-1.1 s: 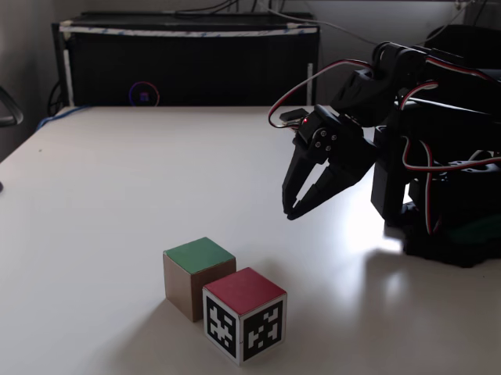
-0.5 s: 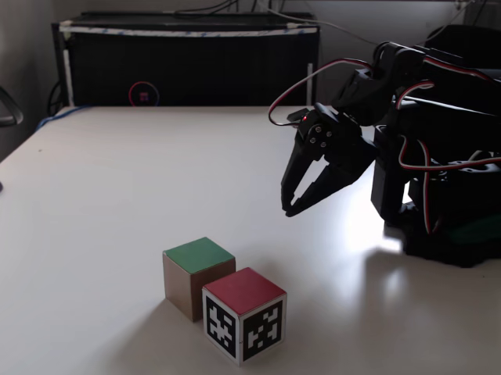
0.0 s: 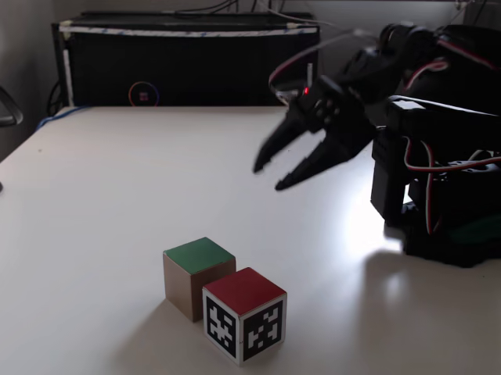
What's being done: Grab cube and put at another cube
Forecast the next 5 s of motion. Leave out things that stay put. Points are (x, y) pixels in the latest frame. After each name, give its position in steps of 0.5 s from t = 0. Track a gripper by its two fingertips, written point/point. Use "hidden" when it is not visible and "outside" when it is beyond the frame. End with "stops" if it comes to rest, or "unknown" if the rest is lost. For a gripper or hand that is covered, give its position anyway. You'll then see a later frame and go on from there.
green-topped wooden cube: (200, 277) (200, 277) (200, 277) (200, 277) (205, 261) (215, 233) (224, 205) (238, 214) (252, 234) (250, 246) (250, 252)
gripper: (277, 194)/(261, 181) (264, 160)/(229, 142) (244, 211)/(191, 217) (227, 251)/(168, 271) (229, 268)/(180, 290) (227, 269)/(188, 286) (239, 214)/(195, 222) (261, 212)/(217, 221) (267, 230)/(224, 244) (275, 247)/(233, 264) (269, 249)/(226, 265)

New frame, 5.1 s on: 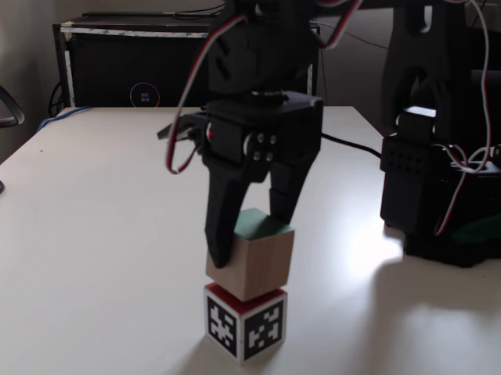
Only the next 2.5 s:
gripper: (269, 249)/(226, 266) (274, 257)/(224, 280) (275, 214)/(212, 231) (251, 54)/(220, 22) (262, 155)/(261, 154) (277, 210)/(276, 210)

